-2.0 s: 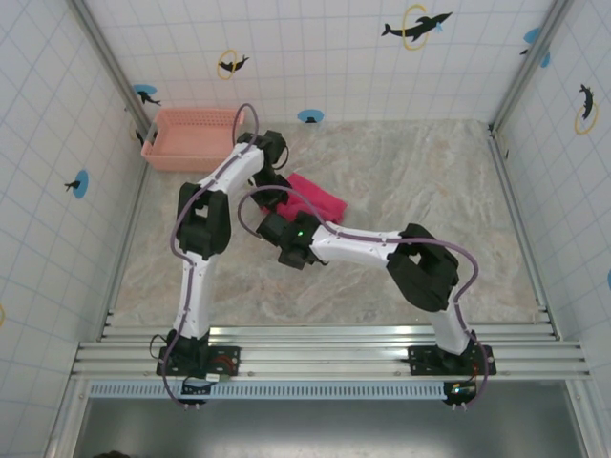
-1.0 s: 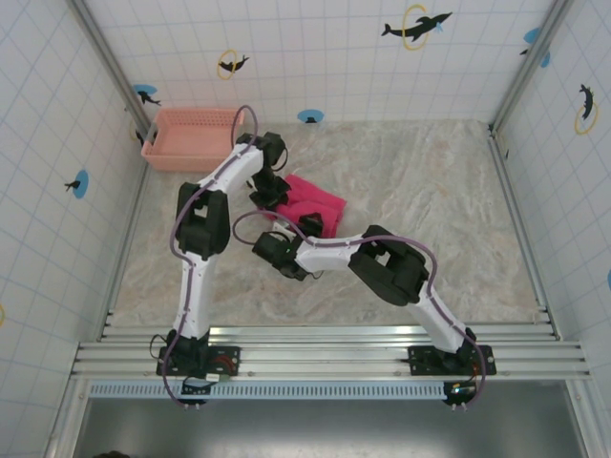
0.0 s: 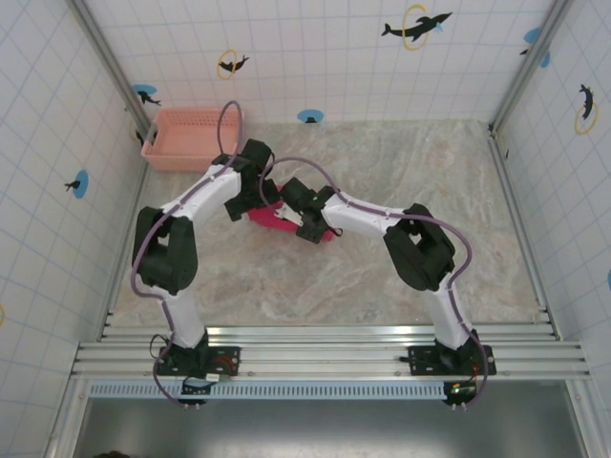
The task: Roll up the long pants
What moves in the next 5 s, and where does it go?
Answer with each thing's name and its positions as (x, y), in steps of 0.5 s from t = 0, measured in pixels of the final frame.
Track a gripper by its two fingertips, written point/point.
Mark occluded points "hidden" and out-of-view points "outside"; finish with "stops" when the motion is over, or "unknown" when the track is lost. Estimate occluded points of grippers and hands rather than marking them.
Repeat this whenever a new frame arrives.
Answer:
magenta long pants: (293, 212) (293, 209) (293, 208) (294, 208) (294, 207) (308, 208) (321, 210) (319, 216) (317, 220) (315, 220) (310, 219)
robot's left gripper: (241, 215)/(270, 202) (226, 207)/(257, 192) (247, 234)/(265, 213) (267, 214)/(278, 192) (275, 209)/(283, 189) (290, 200)/(293, 194) (299, 200)/(305, 194) (298, 209)/(305, 203) (297, 212)/(304, 207) (295, 215)/(302, 209) (289, 215)/(296, 210)
robot's right gripper: (313, 232)/(317, 223) (314, 229)/(319, 221) (313, 230)/(319, 222) (313, 231)/(318, 223) (312, 231)/(318, 223) (314, 238)/(328, 219) (329, 234)/(350, 209) (318, 235)/(340, 209) (311, 241)/(332, 216) (329, 257)/(350, 232) (328, 248)/(340, 235)

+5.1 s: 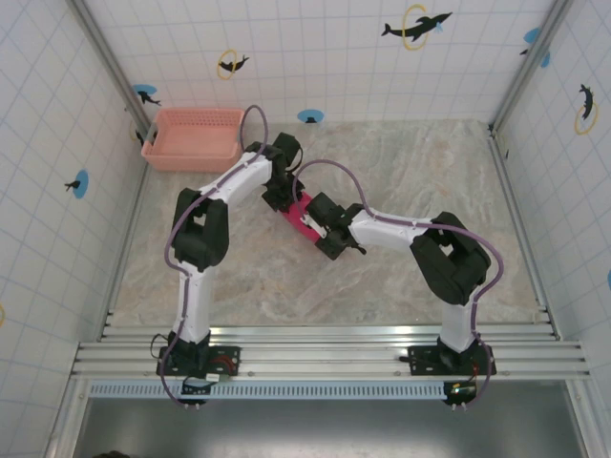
magenta long pants: (308, 219) (305, 216) (304, 213) (305, 215) (306, 217) (308, 218) (312, 213) (294, 175) (241, 73) (198, 97) (199, 119)
robot's left gripper: (289, 215)/(296, 210) (275, 218)/(297, 196) (272, 203)/(292, 177) (284, 218)/(305, 193) (294, 226)/(311, 201) (302, 223)/(310, 210) (312, 227)/(321, 214) (290, 189)/(298, 175) (242, 72)/(242, 58) (201, 96)/(202, 83) (197, 118)/(197, 106)
robot's right gripper: (328, 248)/(340, 235) (329, 244)/(340, 231) (329, 244)/(341, 231) (329, 244)/(341, 231) (328, 245)/(340, 232) (327, 247)/(339, 234) (338, 246)/(351, 232) (386, 198)/(421, 185) (390, 214)/(424, 202) (396, 223)/(430, 210) (392, 235)/(423, 219)

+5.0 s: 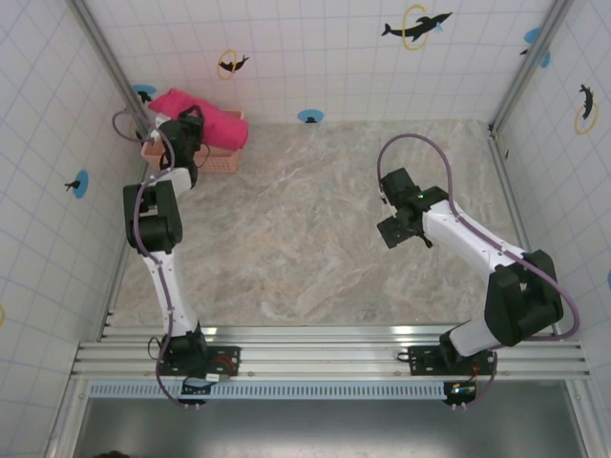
magenta long pants: (199, 119) (191, 131) (191, 142) (236, 156) (273, 204) (280, 204) (276, 202) (264, 216) (248, 228) stops
pink plastic basket: (193, 141) (190, 140) (189, 137) (236, 151) (282, 197) (292, 212) (290, 213) (281, 217) (266, 224) stops
robot's left gripper: (197, 119)/(197, 106) (188, 132)/(188, 119) (192, 148)/(190, 134) (231, 162)/(235, 147) (278, 215)/(289, 203) (276, 199)/(289, 190) (272, 203)/(285, 194) (257, 212)/(272, 205) (236, 228)/(253, 225) (228, 204)/(260, 196) (177, 216)/(213, 202)
robot's right gripper: (391, 235)/(423, 219) (380, 232)/(411, 215) (378, 231)/(407, 213) (374, 230)/(404, 212) (380, 243)/(411, 226) (373, 243)/(404, 227) (369, 241)/(399, 225) (373, 241)/(403, 224) (377, 239)/(408, 222) (379, 242)/(410, 224) (380, 230)/(412, 216)

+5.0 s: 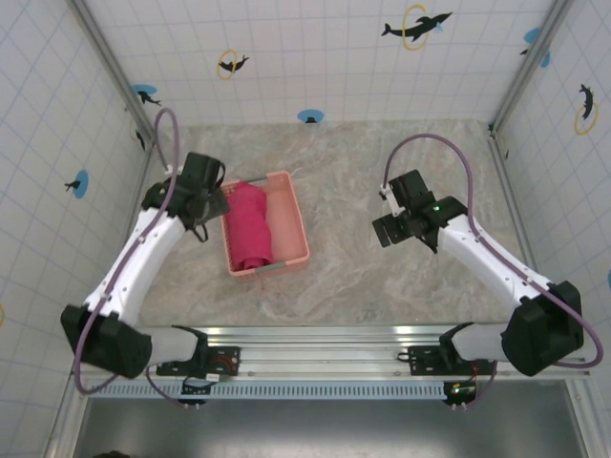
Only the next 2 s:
magenta long pants: (248, 226) (252, 225) (267, 217) (290, 206) (313, 194)
pink plastic basket: (265, 224) (270, 222) (283, 214) (301, 202) (319, 189)
robot's left gripper: (179, 215)/(215, 201) (172, 255)/(202, 241) (232, 244)/(259, 233) (188, 203)/(224, 192) (183, 214)/(218, 214)
robot's right gripper: (380, 231)/(412, 217) (376, 219)/(409, 205) (384, 219)/(418, 204) (410, 193)/(448, 185) (423, 227)/(459, 225)

